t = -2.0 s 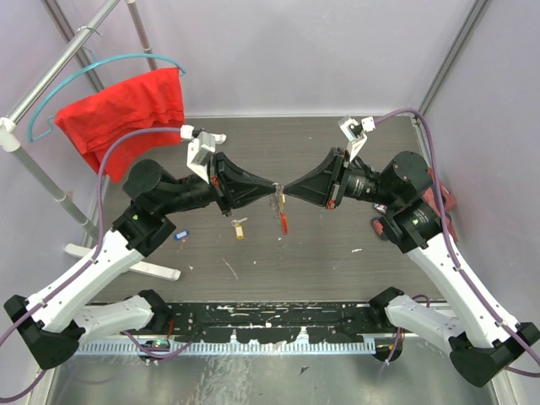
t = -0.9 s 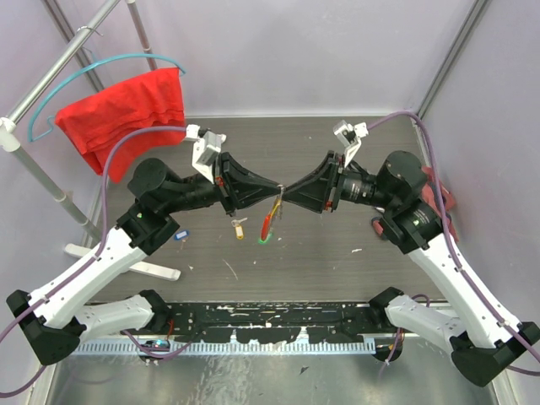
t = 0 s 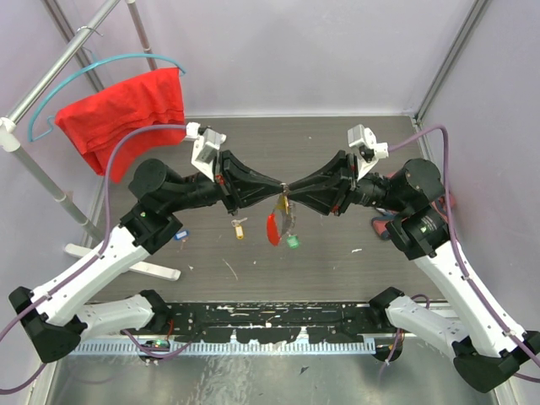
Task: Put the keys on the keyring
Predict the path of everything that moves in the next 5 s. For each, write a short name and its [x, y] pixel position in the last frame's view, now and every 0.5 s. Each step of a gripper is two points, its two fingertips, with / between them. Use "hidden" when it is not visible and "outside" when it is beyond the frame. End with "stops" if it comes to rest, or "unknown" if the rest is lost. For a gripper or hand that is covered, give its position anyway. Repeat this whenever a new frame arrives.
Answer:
metal keyring holder with red handle: [281, 219] [276, 218] [274, 216] [281, 235] [277, 234] [274, 232] [275, 239] [275, 246] [277, 241] [279, 237] [278, 244]
key with yellow tag: [285, 202] [285, 204] [284, 206] [282, 224] [281, 226] stops
key with green tag: [293, 240] [280, 238] [277, 226] [292, 237] [296, 236] [294, 238] [282, 256] [270, 273] [280, 253] [288, 236] [282, 263]
robot's left gripper: [283, 185]/[283, 185] [284, 185]/[284, 185] [282, 183]/[284, 195] [273, 193]/[276, 212] [270, 204]/[271, 213] [276, 212]/[277, 218] stops
robot's right gripper: [288, 193]/[289, 186] [285, 191]/[285, 188] [285, 192]/[285, 192] [286, 210]/[286, 210] [278, 221]/[278, 221] [280, 218]/[280, 218] stops

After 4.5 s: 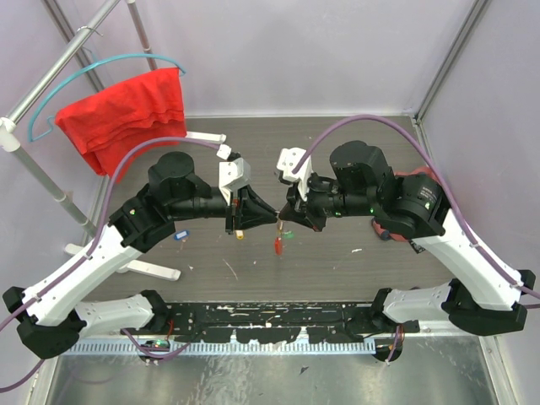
metal keyring holder with red handle: [279, 236] [278, 244] [275, 234] [272, 223] [268, 219] [267, 219] [267, 218] [270, 218] [269, 218] stops
key with yellow tag: [280, 225] [279, 228] [277, 220] [275, 212] [272, 204] stops
key with green tag: [289, 235] [282, 262] [279, 250] [273, 231] [272, 230] [274, 236] [263, 230] [274, 232] [270, 231] stops
robot's left gripper: [277, 215]/[278, 218] [277, 215]/[278, 218] [277, 216]/[277, 216] [271, 203]/[271, 203] [267, 193]/[267, 193] [268, 192]/[268, 192] stops
robot's right gripper: [281, 215]/[281, 215] [280, 217]/[280, 217] [278, 219]/[280, 213] [277, 207]/[286, 194] [281, 191]/[288, 184] [276, 191]/[279, 185] [275, 191]/[277, 188] [273, 191]/[273, 191] stops

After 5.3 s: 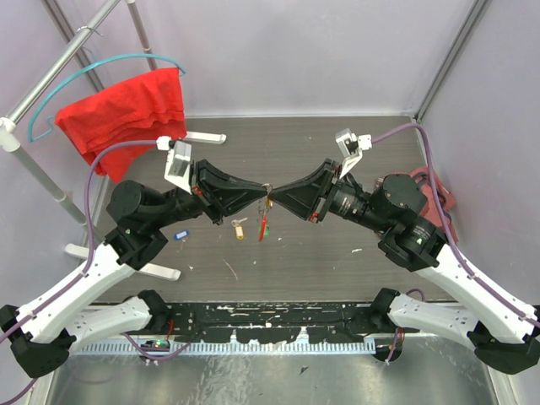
metal keyring holder with red handle: [263, 216] [266, 215] [270, 219] [273, 223] [272, 225] [277, 227] [281, 233] [281, 240] [288, 243] [294, 247] [292, 246]
key with yellow tag: [269, 201] [269, 201] [274, 206] [278, 211] [279, 213] [283, 216] [289, 219] [289, 227] [293, 230] stops
key with green tag: [265, 230] [259, 230] [267, 232] [276, 234] [277, 237] [280, 238] [273, 247] [266, 252] [280, 256] [295, 261] [288, 262]
robot's left gripper: [266, 188]/[266, 188] [266, 188]/[266, 188] [268, 189]/[268, 189] [274, 195]/[274, 195] [274, 197]/[274, 197] [274, 198]/[274, 198] [264, 198]/[264, 208] [276, 207]/[276, 218] [283, 217]/[283, 228] [284, 218]/[284, 225] [286, 222]/[286, 223]
robot's right gripper: [270, 193]/[271, 191] [272, 195]/[274, 192] [279, 198]/[284, 189] [278, 196]/[281, 187] [277, 200]/[279, 194] [276, 200]/[276, 200] [285, 203]/[285, 203] [285, 220]/[285, 220] [289, 223]/[289, 223] stops

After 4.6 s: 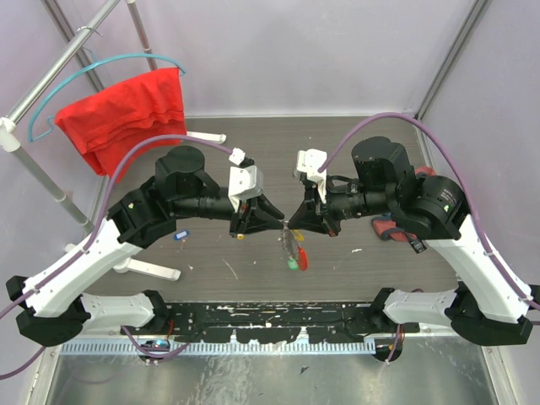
metal keyring holder with red handle: [294, 248] [291, 245] [288, 242] [284, 236] [280, 232] [278, 233] [274, 232] [273, 221] [273, 217] [272, 216] [272, 212]
key with yellow tag: [297, 233] [295, 231] [292, 227] [287, 221] [283, 215] [283, 214] [282, 212] [280, 204] [278, 199] [276, 197] [275, 193]
key with green tag: [293, 262] [286, 262] [281, 260] [277, 257] [273, 253] [265, 246] [256, 240] [256, 231] [259, 238] [257, 250] [255, 248]
robot's left gripper: [284, 219]/[284, 225] [286, 224]/[286, 224] [274, 216]/[274, 216] [257, 202]/[257, 202] [268, 206]/[268, 206] [274, 204]/[274, 204] [275, 203]/[275, 203] [275, 196]/[275, 196] [268, 189]/[268, 189] [266, 187]/[266, 187] [262, 184]/[262, 184]
robot's right gripper: [289, 224]/[289, 224] [288, 225]/[288, 225] [290, 212]/[294, 201] [275, 199]/[279, 193] [286, 199]/[288, 195] [279, 211]/[280, 207] [280, 211]/[280, 208] [290, 210]/[294, 199] [280, 213]/[286, 197] [279, 208]/[280, 207] [280, 203]/[281, 201]

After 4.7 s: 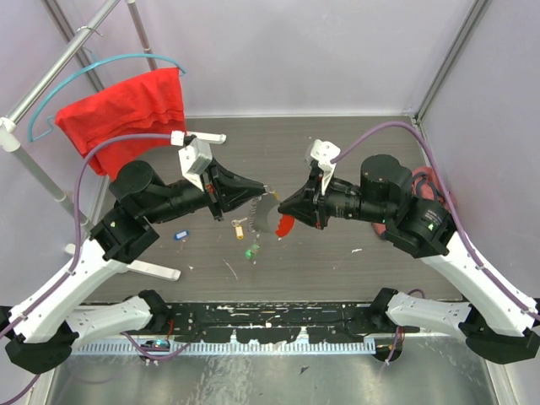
metal keyring holder with red handle: [272, 214] [273, 210] [275, 206] [277, 203] [277, 200] [276, 198] [273, 198] [270, 202] [277, 212] [263, 209] [254, 211]
key with yellow tag: [275, 196] [275, 190] [274, 185] [275, 183] [275, 180] [274, 178] [272, 180] [269, 180] [269, 187] [267, 190] [266, 199]
key with green tag: [252, 251] [258, 245] [263, 239] [264, 227] [274, 227] [269, 227] [270, 217] [271, 225] [291, 249] [261, 222] [255, 213]
robot's left gripper: [264, 186]/[264, 186] [261, 182]/[261, 182] [262, 177]/[262, 177] [262, 175]/[262, 175] [262, 170]/[262, 170] [261, 168]/[261, 168] [261, 169]/[261, 169] [263, 169]/[263, 169] [261, 176]/[261, 176] [261, 181]/[261, 181] [262, 182]/[262, 182]
robot's right gripper: [280, 206]/[281, 204] [279, 201]/[280, 199] [281, 196]/[282, 195] [282, 194]/[283, 192] [282, 190]/[283, 189] [279, 190]/[280, 188] [275, 189]/[276, 188] [271, 192]/[272, 191] [268, 191]/[272, 185] [279, 181]/[286, 172] [280, 191]/[282, 186]

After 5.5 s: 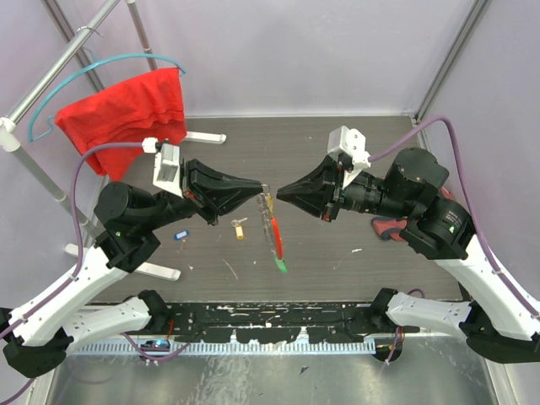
metal keyring holder with red handle: [271, 226] [262, 222] [257, 216] [258, 220] [265, 218] [263, 222] [266, 221] [265, 225] [262, 224] [257, 217] [259, 218]
key with green tag: [280, 262] [264, 239] [253, 212] [259, 226] [263, 228] [259, 246] [270, 228] [263, 242] [269, 243] [280, 226] [262, 232]
robot's right gripper: [277, 193]/[277, 191] [269, 196]/[269, 196] [268, 202]/[268, 202] [266, 203]/[266, 203] [266, 202]/[266, 202] [271, 200]/[271, 198] [278, 213]/[281, 192] [272, 210]/[274, 196] [270, 205]/[270, 201] stops

